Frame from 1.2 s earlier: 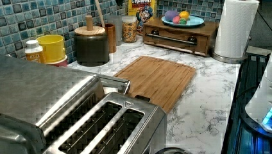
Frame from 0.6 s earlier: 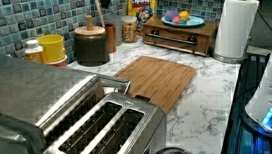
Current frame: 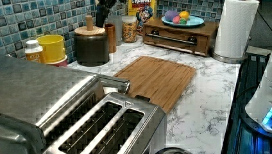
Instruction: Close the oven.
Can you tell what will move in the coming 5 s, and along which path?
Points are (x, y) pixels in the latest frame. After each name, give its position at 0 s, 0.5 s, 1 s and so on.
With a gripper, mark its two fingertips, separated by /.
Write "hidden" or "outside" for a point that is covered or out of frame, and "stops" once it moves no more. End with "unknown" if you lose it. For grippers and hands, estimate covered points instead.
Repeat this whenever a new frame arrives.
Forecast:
glass oven door with metal handle: (89, 92) (89, 92) (89, 92) (89, 92) (89, 92) (89, 92) (88, 91) (87, 89) (85, 86) (79, 82) (74, 78)
black robot gripper: (99, 27)/(102, 25) (103, 48)/(105, 47) (104, 67)/(106, 66) (97, 69)/(99, 67) (99, 76)/(102, 75) (103, 79)/(105, 78) (103, 78)/(105, 77) (102, 77)/(105, 75) (96, 72)/(98, 71) (81, 64)/(84, 62) (66, 55)/(69, 54)

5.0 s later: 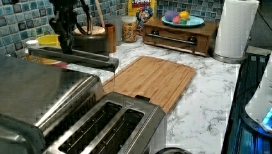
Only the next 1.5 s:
black robot gripper: (66, 55)/(69, 54) (63, 54)/(66, 53) (59, 53)/(62, 51) (56, 52)/(60, 51)

